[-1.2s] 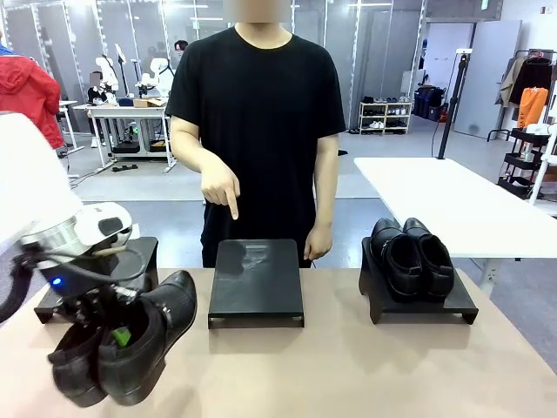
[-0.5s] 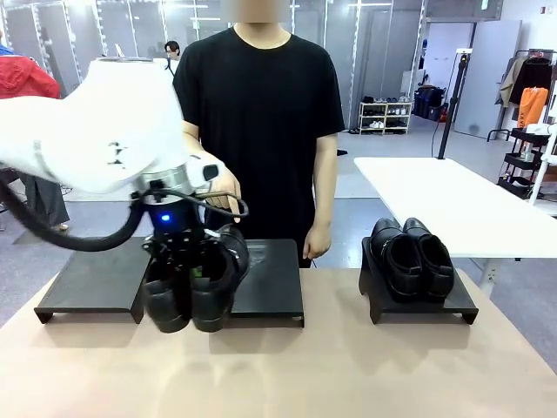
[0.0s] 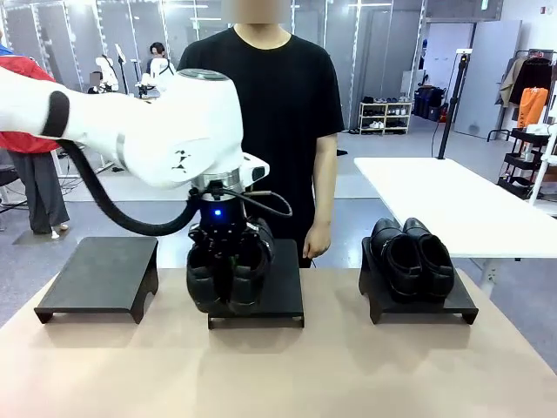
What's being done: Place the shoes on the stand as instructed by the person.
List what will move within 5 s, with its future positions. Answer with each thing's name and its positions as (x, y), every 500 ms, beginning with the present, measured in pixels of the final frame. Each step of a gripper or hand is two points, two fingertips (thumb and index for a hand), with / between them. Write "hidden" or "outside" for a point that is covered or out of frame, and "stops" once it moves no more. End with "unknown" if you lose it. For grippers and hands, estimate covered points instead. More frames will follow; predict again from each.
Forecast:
black leather shoe: (211, 267) (225, 251) (234, 255) (236, 262) stops
black leather shoe: (252, 266) (265, 251) (271, 255) (270, 261) (270, 266) stops
human hand on the left: (240, 200)/(238, 223) (241, 201)/(239, 224) (237, 207)/(235, 229) (222, 227)/(217, 241) (208, 253)/(200, 258) (209, 257)/(202, 261) (209, 260)/(203, 264) stops
robot's left gripper: (233, 265)/(228, 265) (248, 255)/(244, 255) (254, 258)/(251, 258) (256, 264)/(252, 264) (265, 268)/(242, 267) (270, 263)/(242, 261) (275, 257)/(239, 255) (275, 257)/(239, 256) (275, 257)/(239, 256) (275, 257)/(239, 256) (275, 249)/(238, 247)

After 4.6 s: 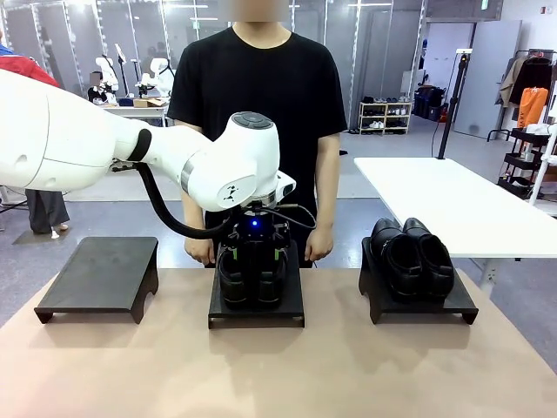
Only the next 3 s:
robot's left gripper: (275, 257)/(239, 256) (273, 242)/(235, 241) (224, 231)/(184, 235) (141, 232)/(114, 253) (62, 260)/(57, 295) outside/(2, 349) outside

